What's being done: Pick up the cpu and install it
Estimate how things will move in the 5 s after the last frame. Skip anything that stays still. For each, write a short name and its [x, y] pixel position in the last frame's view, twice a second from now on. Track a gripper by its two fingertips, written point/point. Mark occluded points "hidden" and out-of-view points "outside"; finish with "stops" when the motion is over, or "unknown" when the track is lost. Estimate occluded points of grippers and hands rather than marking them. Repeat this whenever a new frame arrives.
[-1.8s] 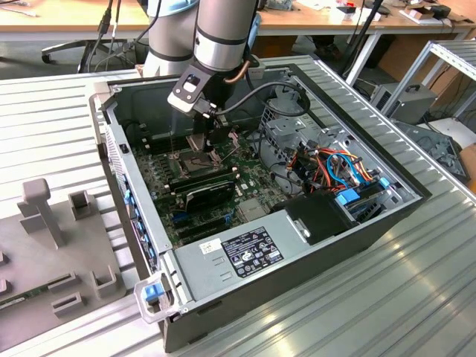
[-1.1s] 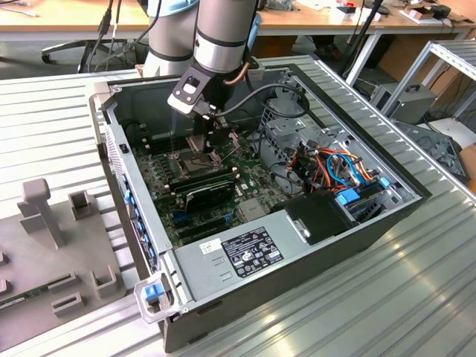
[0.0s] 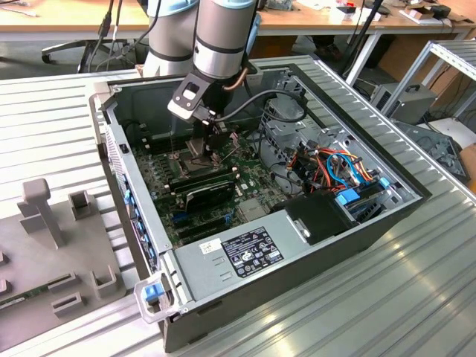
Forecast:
square silver CPU: [199, 148] [199, 150] [199, 151] [199, 152] [199, 154] [198, 155] [198, 157] stops
gripper: [207, 153]/[198, 138] [207, 154]/[198, 140] [207, 156]/[198, 142] [206, 158]/[197, 143] [206, 159]/[196, 144] [204, 161]/[195, 146] [204, 163]/[195, 148] stops

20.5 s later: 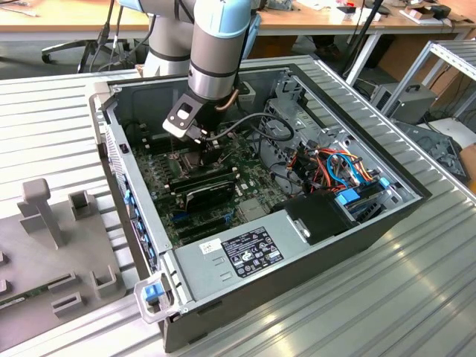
gripper: [202, 167]/[194, 152] [202, 167]/[194, 152] [202, 167]/[194, 152] [202, 167]/[194, 152] [203, 169]/[193, 150] [203, 168]/[193, 149] [204, 166]/[194, 147] [204, 163]/[194, 144] [205, 160]/[194, 141] [205, 160]/[194, 141] [201, 155]/[197, 149]

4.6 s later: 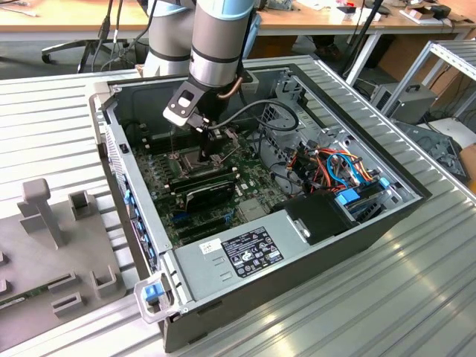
gripper: [204, 160]/[195, 143] [201, 155]/[197, 149] [199, 152]/[199, 152] [199, 152]/[199, 152] [200, 155]/[200, 155] stops

